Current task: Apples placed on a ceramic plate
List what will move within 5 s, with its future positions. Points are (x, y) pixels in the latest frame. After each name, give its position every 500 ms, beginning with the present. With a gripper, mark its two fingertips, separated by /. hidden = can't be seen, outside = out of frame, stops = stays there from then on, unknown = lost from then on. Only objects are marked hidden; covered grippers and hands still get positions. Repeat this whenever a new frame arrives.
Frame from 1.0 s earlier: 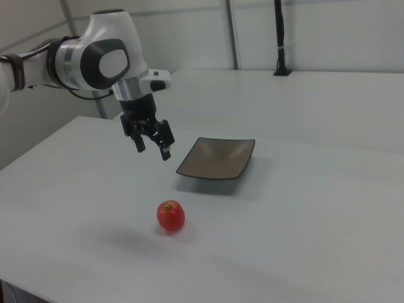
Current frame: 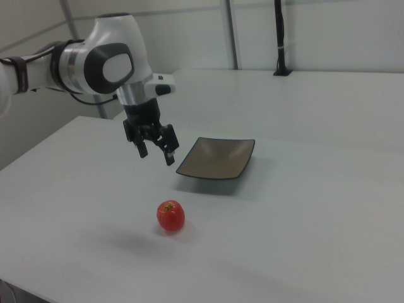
red apple: (170, 216) (170, 216) (170, 216) (170, 216) (170, 216) (172, 202) (174, 184) (188, 167) (201, 150) (210, 153) (213, 156)
gripper: (171, 164)/(147, 157) (179, 184)/(155, 177) (185, 203)/(161, 196) (186, 213)/(162, 205) (181, 217)/(162, 211) (181, 214)/(163, 209) (184, 186)/(167, 180) (194, 164)/(180, 155) (207, 154)/(196, 143) (216, 158)/(208, 145) (218, 162)/(210, 150)

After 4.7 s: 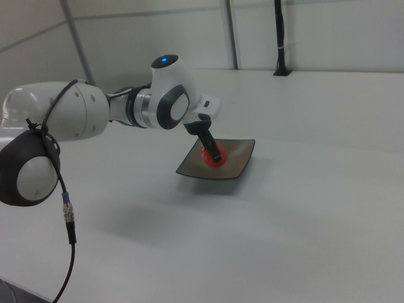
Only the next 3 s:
gripper: (218, 160)/(211, 148) (217, 163)/(209, 150) (217, 164)/(207, 148) (219, 162)/(209, 146) (210, 153)/(193, 143) (185, 150)/(164, 143) (172, 151)/(152, 141)

